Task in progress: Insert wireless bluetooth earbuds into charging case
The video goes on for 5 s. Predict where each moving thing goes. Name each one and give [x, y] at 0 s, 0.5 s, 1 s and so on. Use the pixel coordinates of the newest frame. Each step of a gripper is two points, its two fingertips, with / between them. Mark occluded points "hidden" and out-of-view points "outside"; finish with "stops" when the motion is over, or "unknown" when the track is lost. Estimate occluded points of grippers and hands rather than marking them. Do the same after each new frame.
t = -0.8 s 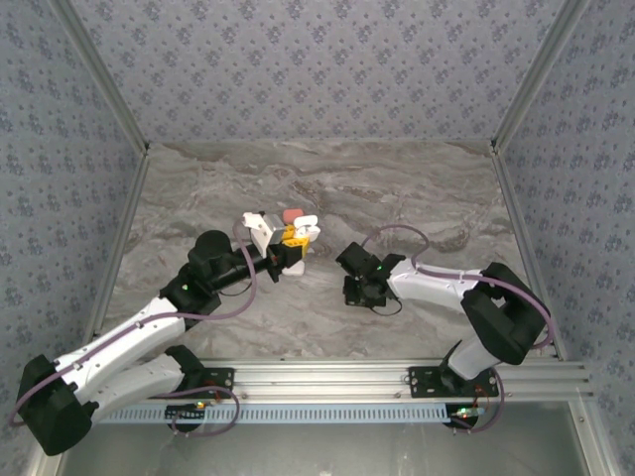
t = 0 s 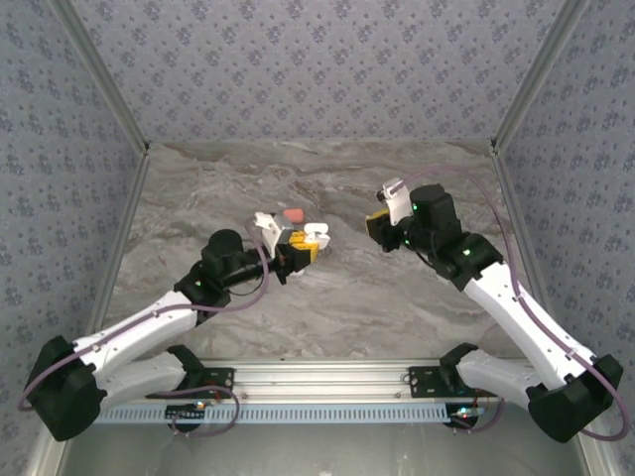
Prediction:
white earbud charging case: [316, 236] [330, 227] [331, 225] [332, 225] [333, 226] [333, 226] [333, 225] [335, 223] [336, 224] [336, 228] [322, 244]
white wireless earbud: hidden [353, 212] [343, 217] [339, 221] [338, 224] [338, 226] [339, 226] [340, 223] hidden hidden hidden
robot's left gripper: [314, 238]/[318, 242] [328, 228]/[331, 233] [330, 227]/[333, 232] [331, 227]/[334, 232] [332, 228]/[334, 232] [333, 228]/[335, 233] [333, 226]/[335, 231] [334, 226]/[336, 231] [334, 225]/[337, 230] [335, 226]/[337, 231] [323, 241]/[326, 245]
robot's right gripper: [367, 222]/[372, 218] [353, 215]/[357, 209] [344, 218]/[348, 212] [341, 218]/[345, 211] [340, 224]/[343, 217] [340, 228]/[344, 218] [345, 221]/[358, 200] [332, 232]/[345, 211] [327, 239]/[337, 216] [332, 243]/[343, 218] [358, 220]/[385, 203]

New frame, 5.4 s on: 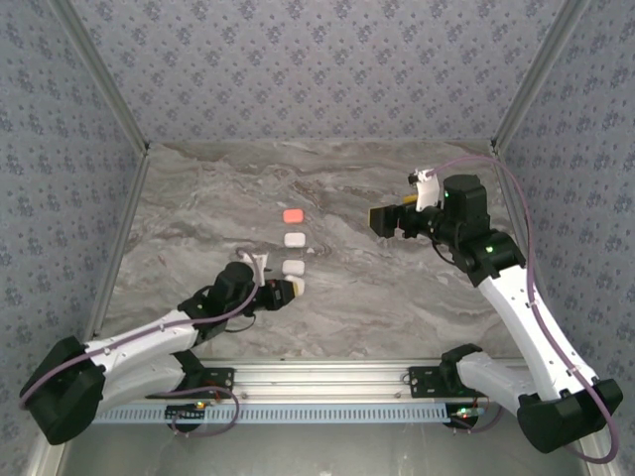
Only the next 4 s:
robot's left gripper: [293, 285]/[297, 285] [285, 295]/[290, 293] [292, 295]/[298, 292] [271, 291]/[291, 284] [201, 230]/[232, 222] [182, 241]/[215, 240] [184, 230]/[218, 231] [180, 222]/[214, 220] [181, 223]/[214, 221]
robot's right gripper: [370, 212]/[402, 201] [370, 210]/[401, 200] [371, 211]/[402, 201] [379, 212]/[411, 204] [423, 224]/[461, 228] [438, 261]/[474, 267] [424, 240]/[458, 241] [423, 229]/[457, 229] [422, 228]/[456, 228]

